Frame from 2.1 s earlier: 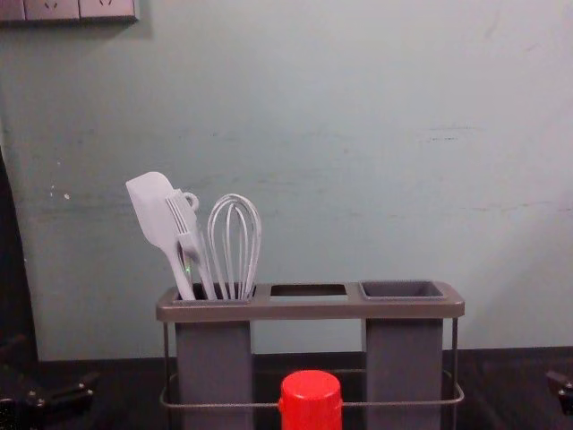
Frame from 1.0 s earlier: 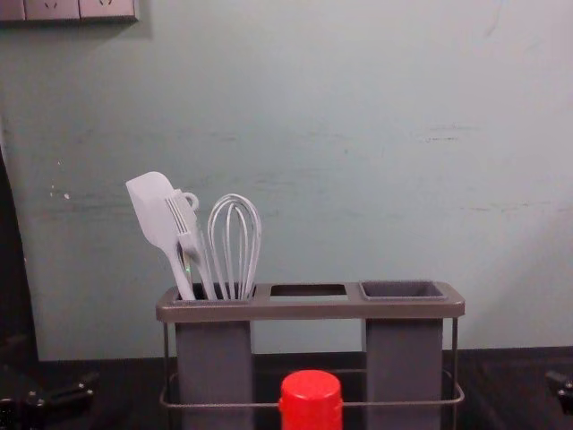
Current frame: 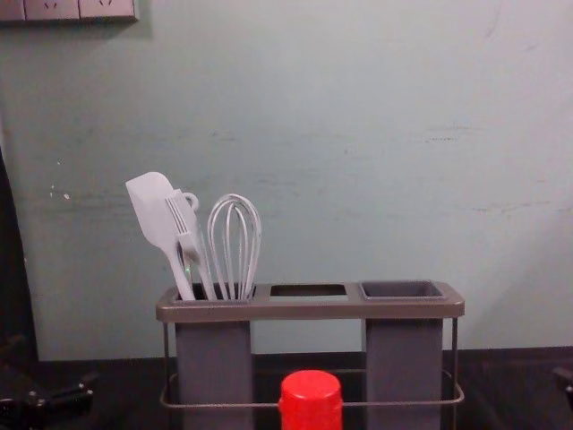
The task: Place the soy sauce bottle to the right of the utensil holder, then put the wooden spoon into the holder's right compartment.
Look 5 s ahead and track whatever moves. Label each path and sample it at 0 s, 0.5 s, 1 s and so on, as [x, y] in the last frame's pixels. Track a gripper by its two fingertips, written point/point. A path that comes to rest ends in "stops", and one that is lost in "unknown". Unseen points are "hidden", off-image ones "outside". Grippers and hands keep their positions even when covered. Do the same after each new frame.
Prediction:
soy sauce bottle with red cap: [311, 421] [311, 421] [311, 421] [311, 421] [311, 421] [311, 421] [311, 421] [312, 421] [331, 412] [403, 380] [494, 374]
right gripper: [557, 378]/[571, 348] [558, 388]/[571, 349] [509, 405]/[560, 359] [415, 419]/[496, 368] [339, 425]/[426, 373] [263, 428]/[355, 378] [257, 427]/[341, 388] [256, 423]/[330, 397] [288, 396]/[346, 379] [363, 306]/[420, 295] [466, 292]/[505, 285]

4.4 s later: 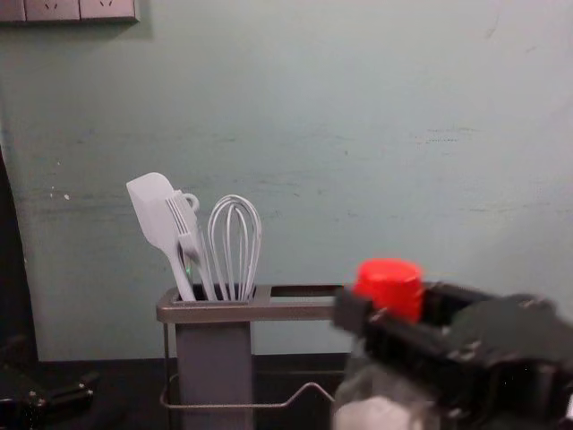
soy sauce bottle with red cap: [385, 381] [476, 375] [567, 369] [558, 368] [545, 362] [525, 351] [500, 351] [496, 357] [485, 359] stops
right gripper: [342, 309]/[403, 297] [445, 295]/[488, 287] [549, 281]/[571, 276] [532, 287]/[570, 282] [514, 290]/[559, 284] [497, 282]/[540, 278] [479, 281]/[520, 280] [474, 288]/[516, 288] [467, 288]/[517, 281] [481, 235]/[557, 220] [442, 294]/[520, 281]

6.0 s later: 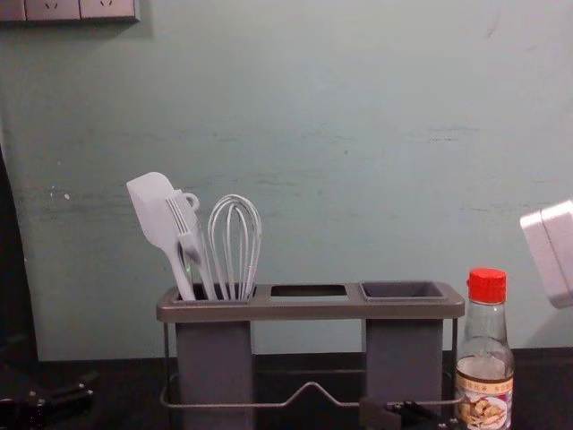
right gripper: [365, 414]/[448, 403] [303, 427]/[388, 426] outside outside outside outside outside outside outside outside [315, 385]/[367, 367]

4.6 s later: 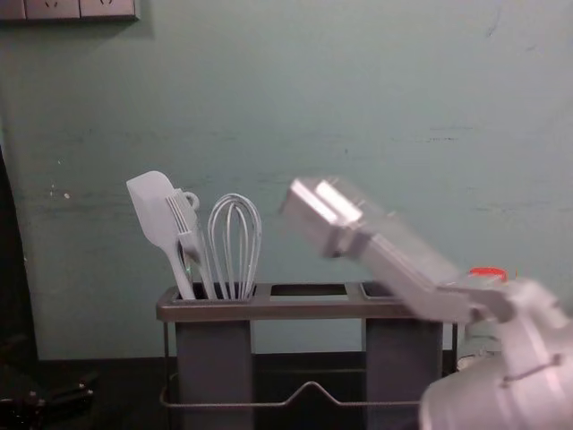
wooden spoon: hidden [400, 408] [478, 294] [483, 276] [467, 240] [449, 205] [419, 173] [390, 142] [384, 158] [384, 189] [386, 230]
right gripper: outside [315, 385]/[367, 367] [387, 228]/[443, 211] [390, 208]/[452, 188] [375, 171]/[435, 150] [360, 134]/[418, 115] [348, 99]/[403, 87] [336, 64]/[388, 59] [338, 76]/[390, 75] [342, 108]/[394, 107] [344, 142]/[399, 143]

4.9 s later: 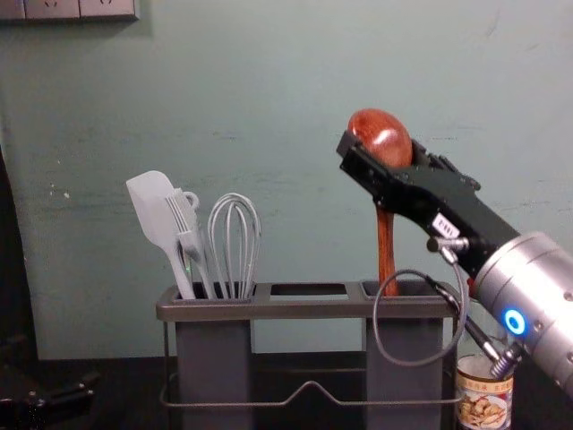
wooden spoon: [385, 224] [390, 252] [395, 281] [401, 303] [415, 305] stops
right gripper: [344, 143]/[397, 143] [347, 139]/[408, 142] [350, 134]/[420, 141] [356, 122]/[432, 133] [444, 52]/[510, 54] [570, 40]/[571, 38] outside [559, 297]/[571, 280] [545, 306]/[571, 289] [523, 321]/[571, 304] [523, 320]/[571, 303]

